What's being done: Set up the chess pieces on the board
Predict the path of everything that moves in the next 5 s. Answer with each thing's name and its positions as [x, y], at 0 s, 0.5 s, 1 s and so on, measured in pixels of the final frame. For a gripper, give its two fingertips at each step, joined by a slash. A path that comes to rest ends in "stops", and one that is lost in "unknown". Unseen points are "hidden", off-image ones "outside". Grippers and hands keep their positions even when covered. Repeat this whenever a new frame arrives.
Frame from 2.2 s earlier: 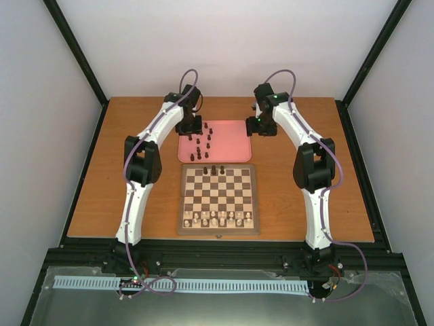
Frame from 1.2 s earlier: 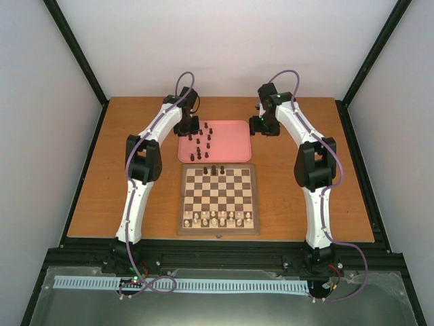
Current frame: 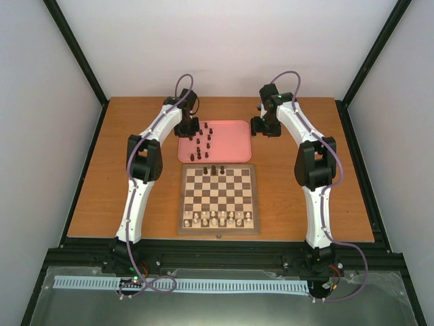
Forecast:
dark chess bishop: [190, 137] [207, 142] [224, 148] [230, 157] [230, 164] [230, 167] stops
robot's left gripper: [190, 137]/[192, 136] [186, 126]/[188, 125] [223, 147]/[225, 147] [231, 159]/[233, 160] [231, 165]/[234, 166] [231, 166]/[233, 167] [230, 169]/[232, 169] stops
robot's right gripper: [252, 136]/[267, 136] [253, 140]/[268, 140] [257, 138]/[272, 139] [259, 144]/[274, 145] stops

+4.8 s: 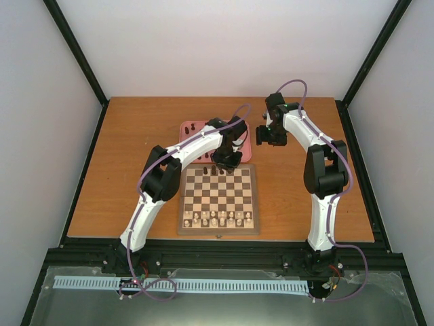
robot's left gripper: [229, 170]/[234, 172] [230, 166]/[236, 168] [229, 156]/[240, 159] [200, 139]/[220, 143] [176, 127]/[195, 126] [178, 128]/[192, 125] [182, 128]/[191, 126] [182, 129]/[190, 127] [185, 131]/[187, 130] [183, 127]/[185, 127] [184, 155]/[187, 154]

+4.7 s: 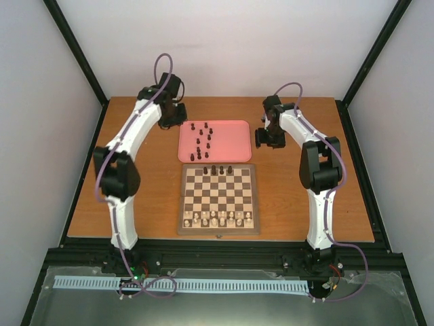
robot's left gripper: [179, 124]/[181, 123] [191, 168]/[194, 167] [197, 171]/[200, 171] [199, 171]/[201, 170] [198, 170]/[202, 170] [197, 170]/[202, 170] [192, 167]/[202, 167] [185, 153]/[195, 152] [188, 116]/[198, 115] [190, 128]/[199, 127] [189, 124]/[197, 122]

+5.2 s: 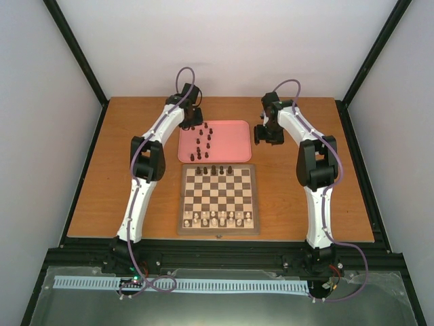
dark chess rook: [193, 126] [193, 126] [193, 126] [188, 126] [180, 132] [187, 159] [191, 171] stops
robot's left gripper: [190, 124]/[197, 123] [188, 125]/[194, 123] [189, 125]/[193, 125] [189, 126]/[192, 125] [176, 128]/[179, 127] [186, 171]/[189, 171] [190, 169]/[192, 169] [190, 169]/[192, 169] [188, 167]/[194, 167] [187, 148]/[197, 147] [182, 151]/[191, 150]

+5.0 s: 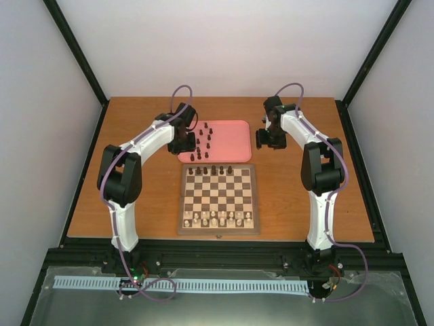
dark chess knight: [192, 158] [192, 158] [192, 157] [190, 154] hidden hidden [237, 158] [237, 164] [237, 169] stops
robot's left gripper: [181, 151]/[191, 150] [184, 156]/[192, 155] [186, 160]/[193, 159] [188, 157]/[191, 157] [190, 140]/[193, 140] [229, 140]/[232, 140] [237, 157]/[239, 158] [237, 166]/[240, 167] [237, 170]/[239, 171] stops

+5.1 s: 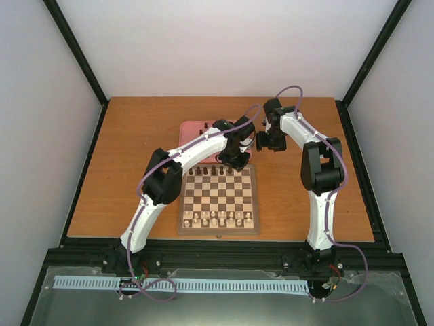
robot's left gripper: [238, 169]/[241, 171] [237, 169]/[241, 171] [236, 169]/[242, 171] [238, 164]/[245, 167] [218, 150]/[228, 152] [191, 152]/[200, 152] [194, 155]/[203, 155] [196, 157]/[202, 157] [198, 158]/[201, 158] [198, 155]/[200, 155] [210, 141]/[212, 141]

